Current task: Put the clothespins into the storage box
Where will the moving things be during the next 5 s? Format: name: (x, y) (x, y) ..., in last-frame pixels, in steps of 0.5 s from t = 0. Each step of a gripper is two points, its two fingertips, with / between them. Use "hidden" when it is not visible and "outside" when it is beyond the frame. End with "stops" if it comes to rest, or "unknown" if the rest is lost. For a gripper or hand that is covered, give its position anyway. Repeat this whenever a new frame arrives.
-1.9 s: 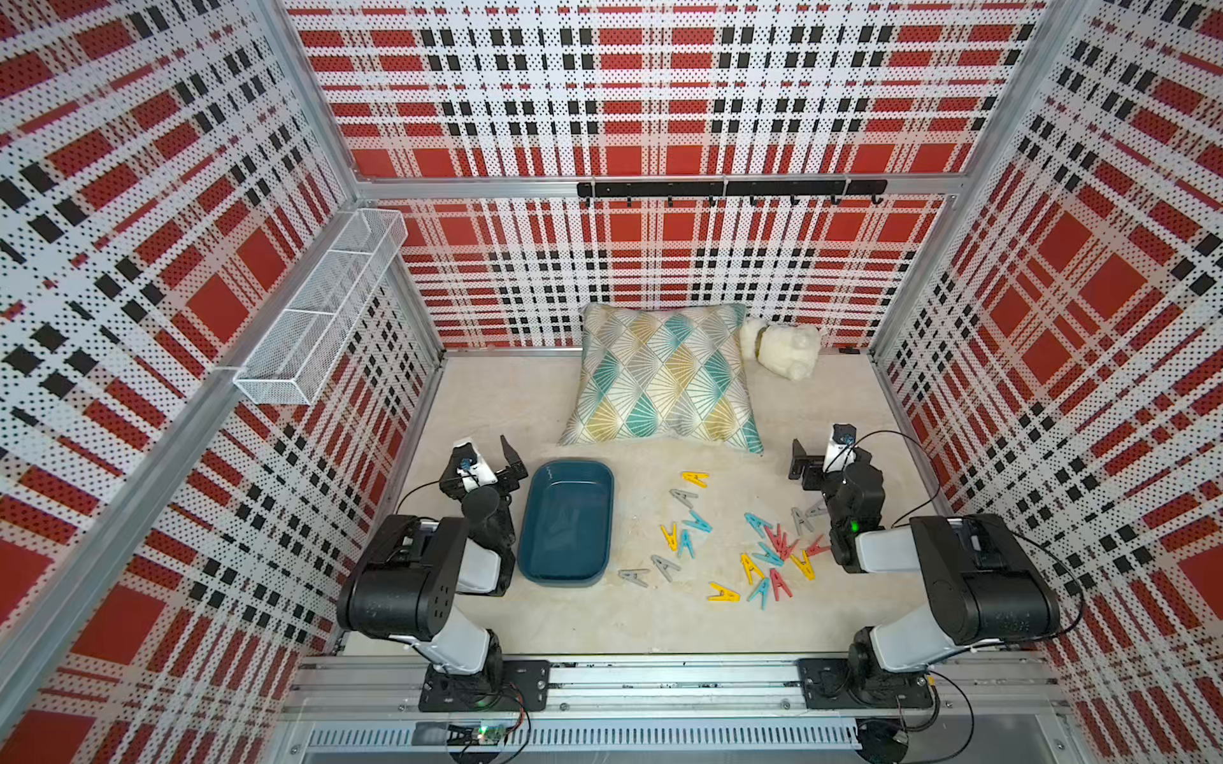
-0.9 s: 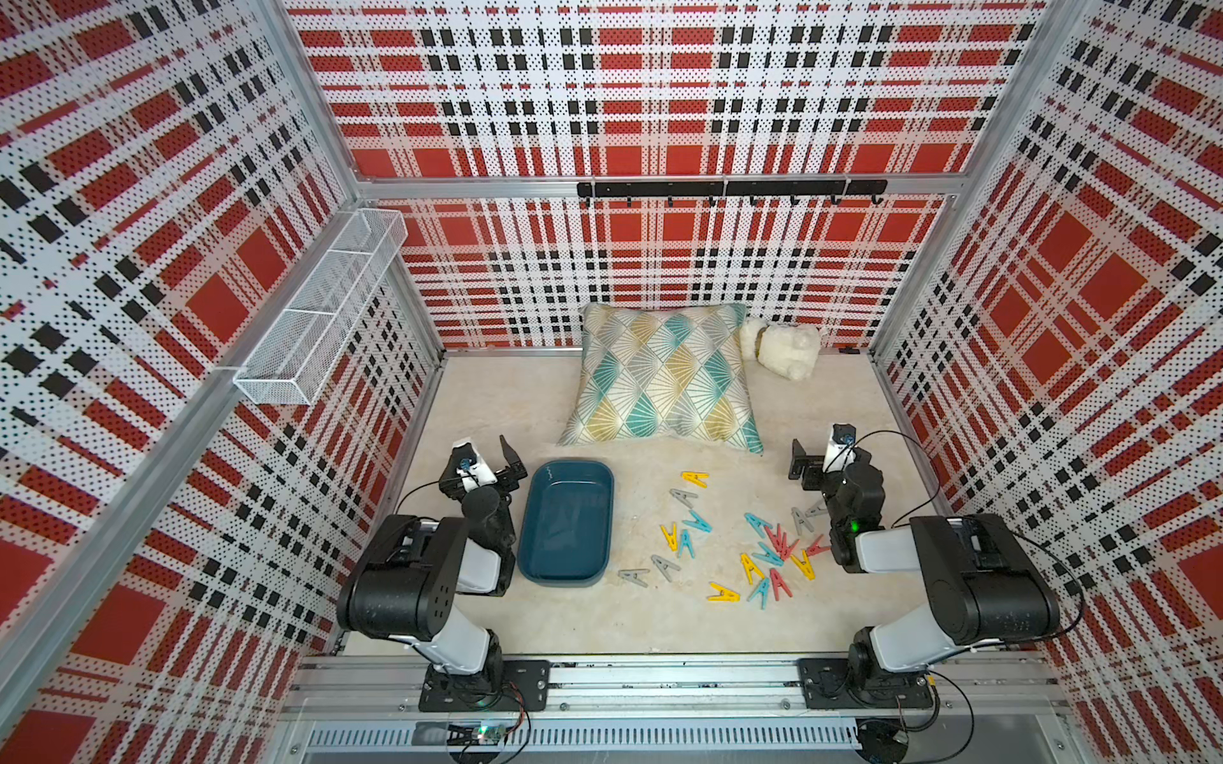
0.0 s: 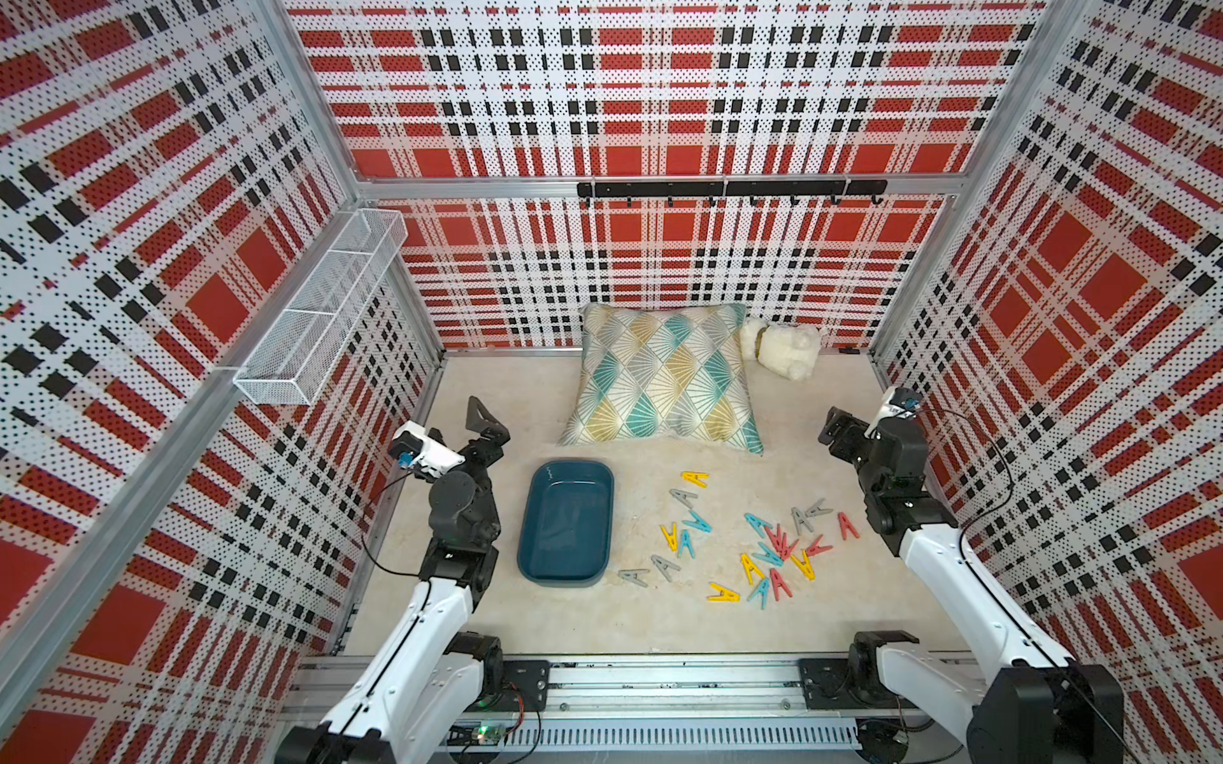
teal clothespin: (697, 521) (697, 521) (697, 521) (697, 521) (697, 521) (697, 521) (675, 494) (656, 491) (643, 488) stops
robot's left gripper: (437, 430)/(477, 399) (578, 473)/(595, 465) (607, 507)/(625, 499) (603, 516)/(620, 507) (604, 516)/(621, 507) (606, 514)/(624, 504) (624, 504)/(644, 496) (634, 502)/(654, 495) (635, 499)/(653, 495) (637, 504)/(658, 502) (631, 498)/(645, 496)
robot's right gripper: (833, 410)/(874, 428) (747, 462)/(772, 467) (697, 504)/(712, 502) (688, 508)/(702, 503) (690, 518)/(700, 513) (693, 514)/(697, 513) (674, 482)/(677, 481) (648, 486)/(650, 485) (640, 485)/(644, 485) (630, 489)/(634, 489) (625, 486)/(629, 486)

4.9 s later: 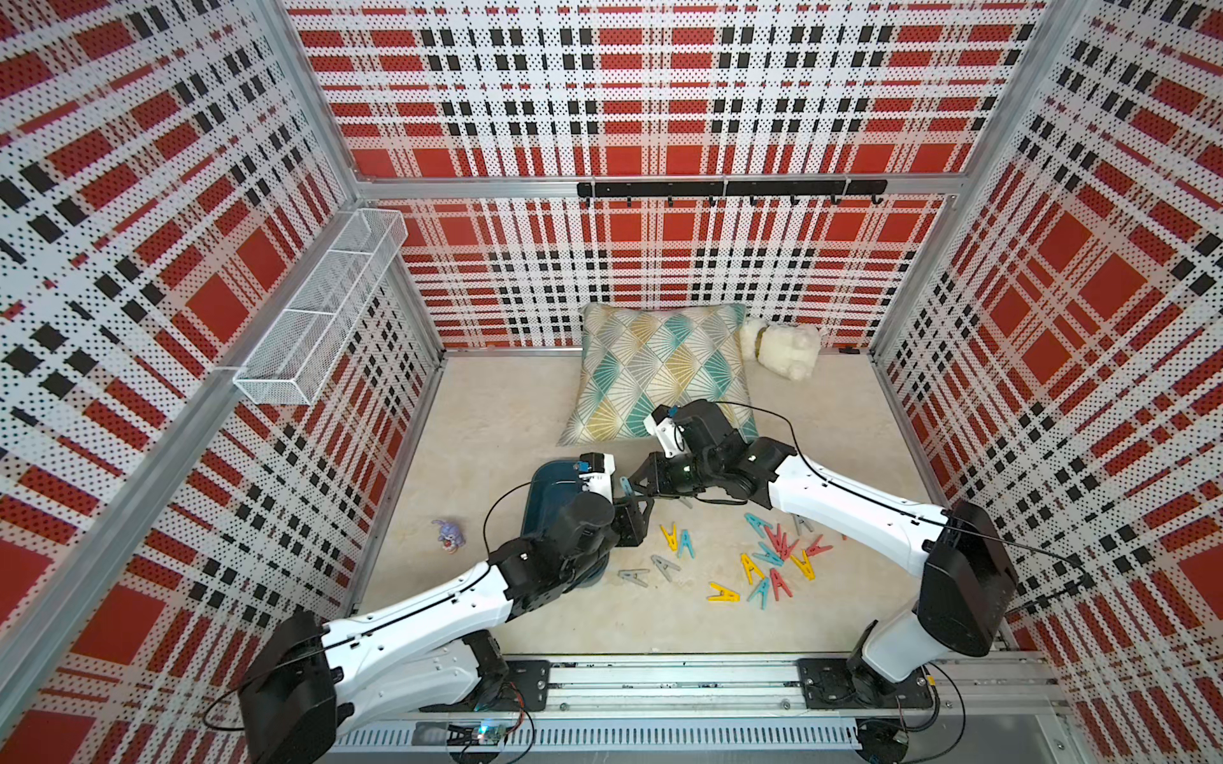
teal clothespin: (636, 489) (625, 489) (602, 480) (568, 485) hidden hidden hidden hidden hidden hidden hidden
teal clothespin: (686, 542) (686, 542) (686, 542) (686, 542) hidden hidden hidden hidden hidden (657, 517) (643, 516)
robot's left gripper: (634, 499)/(651, 498) (629, 498)/(637, 496) (613, 488)/(620, 487) (576, 501)/(584, 498) (565, 521)/(580, 515) (565, 517)/(586, 508) (575, 514)/(596, 506) (577, 514)/(597, 506) (597, 505)/(616, 497) (627, 501)/(643, 491) (637, 497)/(650, 488)
robot's right gripper: (627, 486)/(630, 487) (623, 486)/(631, 486) (626, 479)/(647, 479) (657, 483)/(676, 481) (680, 538)/(697, 534) (687, 549)/(700, 546) (689, 554)/(700, 550) (688, 551)/(695, 549) (689, 540)/(692, 539) (657, 522)/(661, 520) (648, 524)/(651, 522)

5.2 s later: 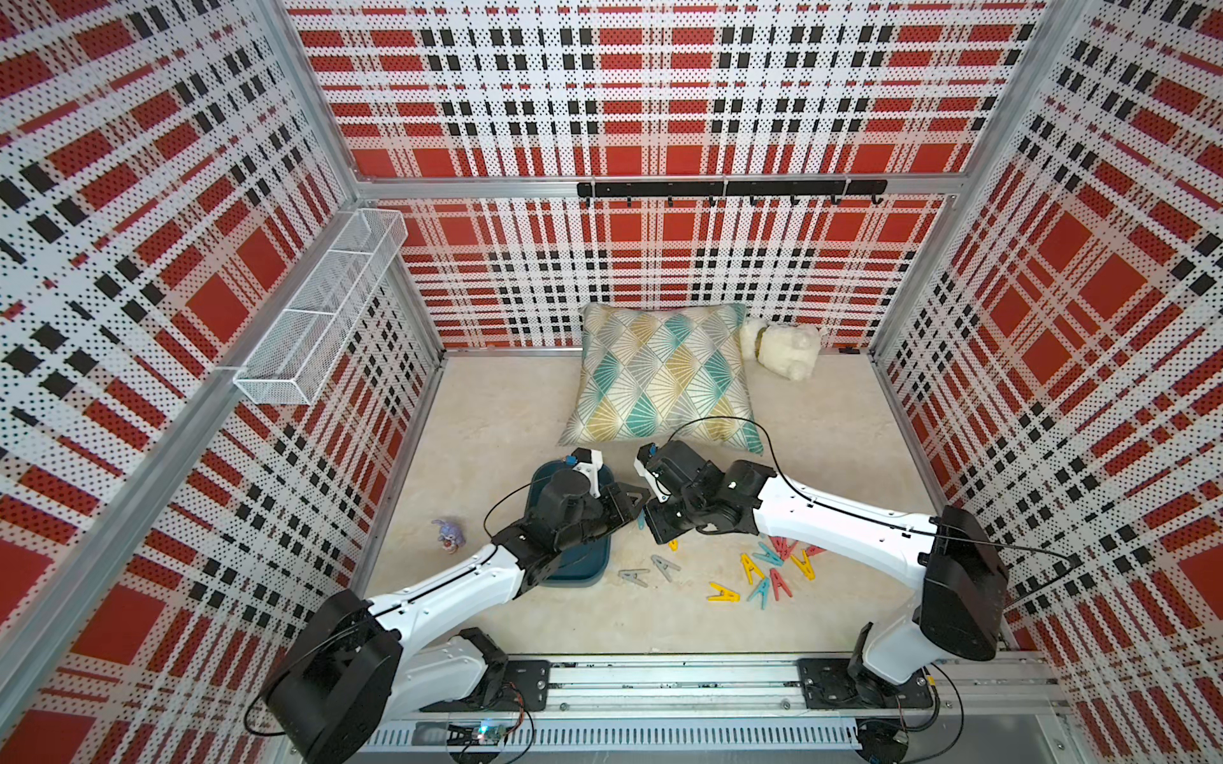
teal clothespin: (642, 516) (627, 510) (612, 505) (571, 531) (571, 538) stops
robot's left gripper: (637, 502)/(649, 494) (643, 501)/(648, 498) (615, 491)/(620, 487) (557, 512)/(562, 507) (556, 522)/(565, 514) (559, 518)/(576, 506) (569, 515)/(587, 504) (576, 514)/(593, 504) (578, 516)/(595, 506) (578, 516)/(596, 506) (594, 509)/(612, 500)
robot's right gripper: (647, 522)/(651, 521) (645, 521)/(653, 518) (652, 519)/(678, 506) (657, 522)/(680, 512) (667, 527)/(685, 522) (669, 527)/(684, 524) (672, 526)/(684, 523) (670, 523)/(680, 521) (669, 522)/(682, 519) (670, 522)/(677, 520) (668, 517)/(672, 516)

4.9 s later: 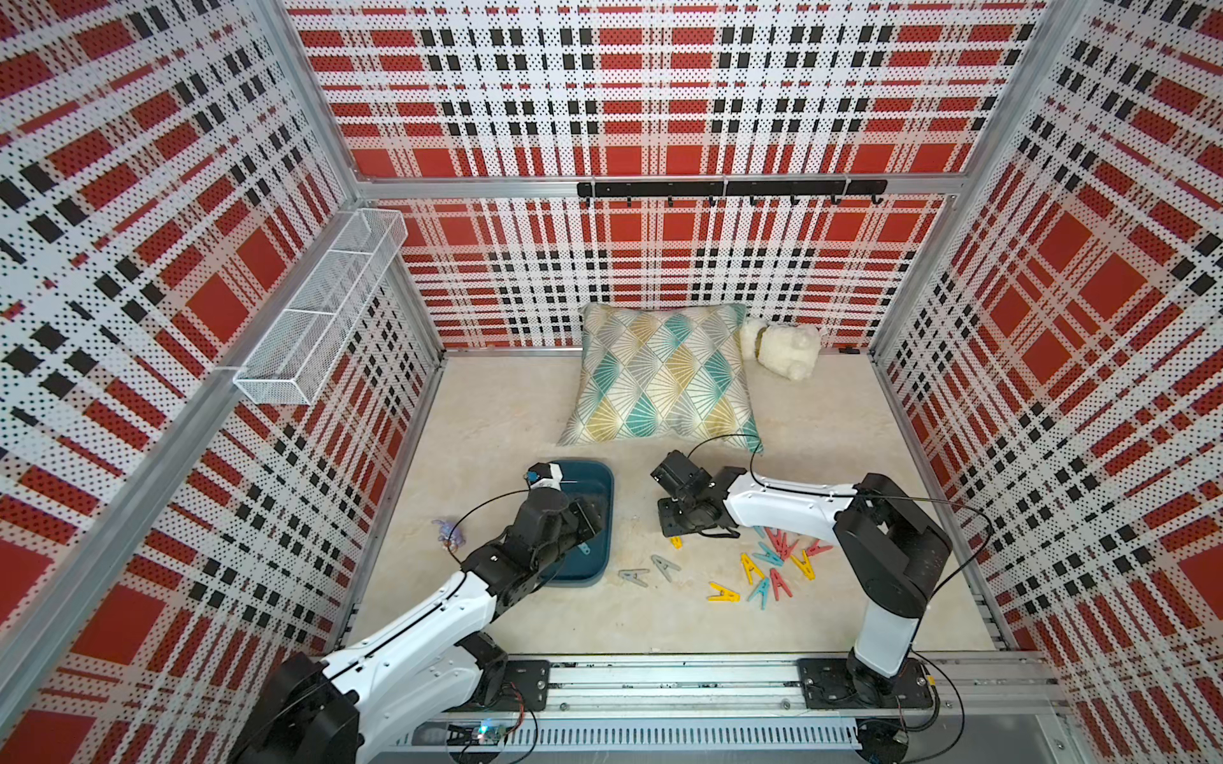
yellow clothespin: (673, 535) (644, 510) (637, 512) (633, 512) (631, 510) (598, 495) hidden (573, 502) stops
robot's left gripper: (587, 511)/(605, 502) (612, 508)/(629, 500) (622, 516)/(640, 509) (629, 520)/(645, 515) (637, 514)/(643, 512) (604, 501)/(610, 497) (558, 497)/(564, 492) (553, 495)/(572, 482) stops
robot's right gripper: (671, 520)/(675, 520) (643, 496)/(646, 496) (634, 497)/(637, 497) (631, 497)/(634, 497) (629, 495)/(639, 496) (654, 479)/(674, 480) (659, 539)/(674, 534) (663, 570)/(676, 563) (658, 572)/(669, 566) stops

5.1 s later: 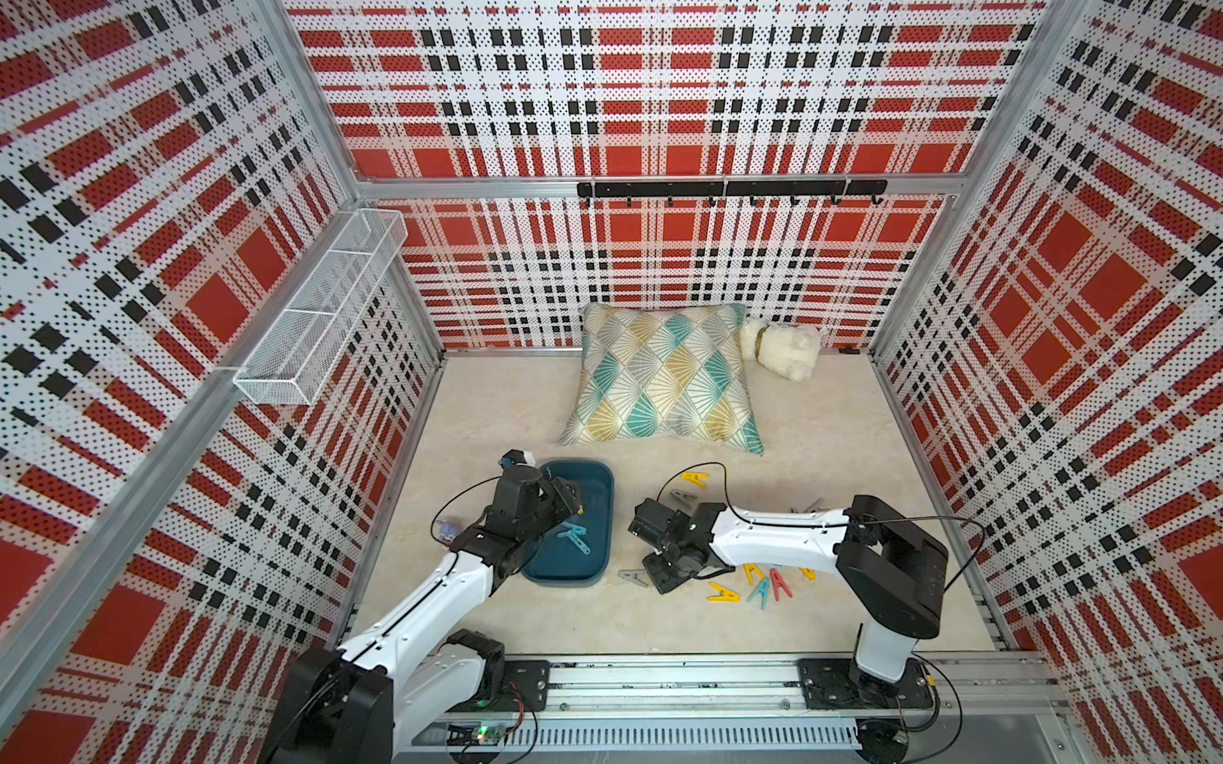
grey clothespin: hidden hidden hidden hidden (629, 506) (612, 508) (579, 511) (557, 514) stops
robot's left gripper: (560, 499)/(578, 487) (593, 504)/(611, 492) (625, 502)/(641, 489) (635, 504)/(645, 496) (637, 499)/(642, 495) (589, 486)/(594, 482) (562, 489)/(573, 481) stops
robot's right gripper: (658, 578)/(667, 572) (653, 560)/(657, 558) (641, 534)/(644, 532) (641, 528)/(644, 526) (634, 526)/(650, 518) (655, 526)/(673, 517) (646, 569)/(661, 559) (640, 584)/(653, 574) (632, 586)/(643, 577) (634, 591)/(642, 584) (641, 584)/(644, 581)

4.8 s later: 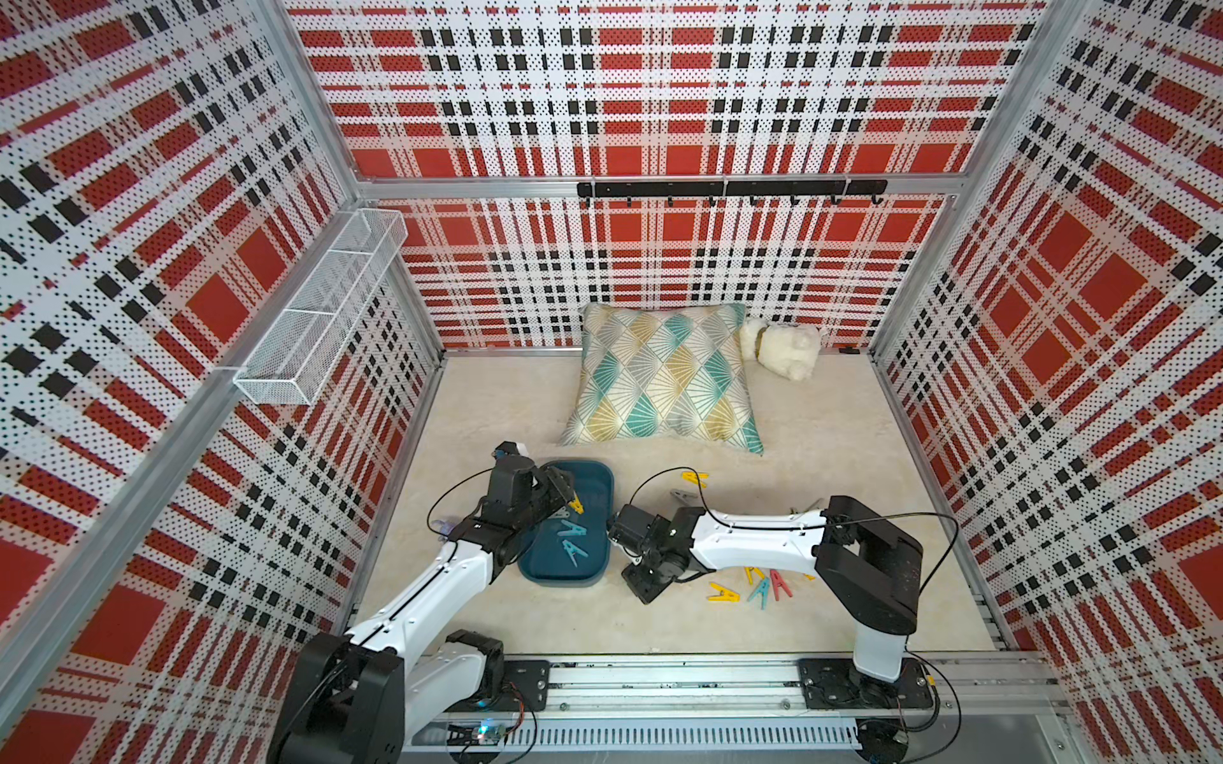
grey clothespin: hidden hidden hidden hidden (631, 510) (592, 501) (574, 496) (583, 495) (596, 495) (596, 495) hidden
robot's left gripper: (554, 489)/(571, 476) (575, 500)/(593, 487) (613, 506)/(630, 494) (630, 503)/(638, 497) (629, 498)/(634, 494) (584, 483)/(588, 479) (561, 478)/(565, 474) (566, 476)/(581, 463) (569, 471)/(584, 460) (574, 471)/(588, 460) (593, 469)/(609, 459)
robot's right gripper: (638, 588)/(642, 584) (647, 560)/(650, 558) (637, 532)/(640, 530) (632, 528)/(635, 526) (635, 523)/(651, 515) (673, 510)/(694, 503) (683, 519)/(701, 512) (680, 509)/(695, 503) (680, 508)/(694, 502) (682, 506)/(685, 504) (682, 507)/(684, 506)

